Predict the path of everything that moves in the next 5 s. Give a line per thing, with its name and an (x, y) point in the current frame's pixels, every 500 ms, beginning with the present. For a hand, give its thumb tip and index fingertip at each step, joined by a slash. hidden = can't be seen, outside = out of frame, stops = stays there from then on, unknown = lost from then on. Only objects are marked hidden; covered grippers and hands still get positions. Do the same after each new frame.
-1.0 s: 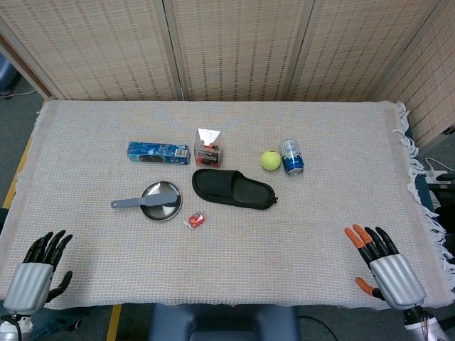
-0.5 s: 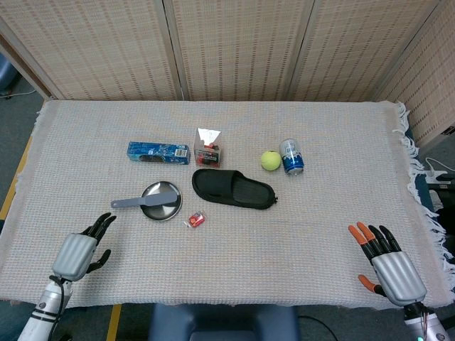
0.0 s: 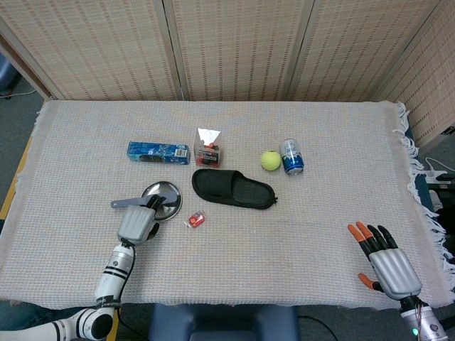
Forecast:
grey shoe brush: (145, 200) (145, 200) (145, 201) (144, 202) (147, 199) (156, 190) (170, 184) (182, 184) (192, 183) (190, 182) (197, 184)
left robot hand: (157, 224)/(164, 198) (162, 210)/(168, 186) (160, 207)/(164, 188) (160, 207)/(164, 189) (163, 205)/(167, 186) (174, 196)/(177, 178) (186, 190)/(191, 173) (198, 190)/(202, 175) (208, 190)/(211, 176) (207, 189)/(209, 175) (214, 191)/(217, 178)
right robot hand: (359, 274)/(349, 226) (360, 273)/(350, 225) (360, 273)/(350, 224) (359, 273)/(350, 225) (340, 257)/(328, 215) (294, 226)/(277, 197) (265, 216)/(247, 195) stops

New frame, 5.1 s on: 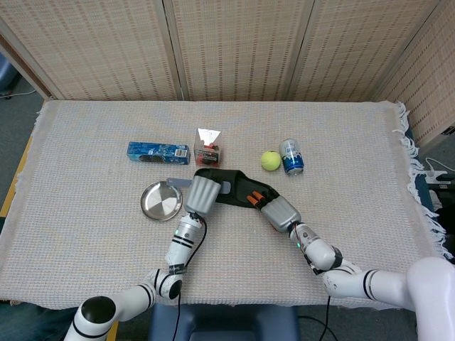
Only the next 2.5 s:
grey shoe brush: (199, 185) (188, 183) (173, 193) (139, 202) (139, 198) (143, 198)
left robot hand: (216, 192)/(219, 179) (206, 190)/(209, 175) (192, 200)/(195, 183) (164, 207)/(164, 192) (163, 205)/(164, 188) (159, 209)/(163, 190)
right robot hand: (266, 217)/(248, 197) (268, 217)/(250, 197) (274, 218)/(252, 190) (276, 220)/(254, 191) (275, 223)/(253, 194) (294, 231)/(273, 199)

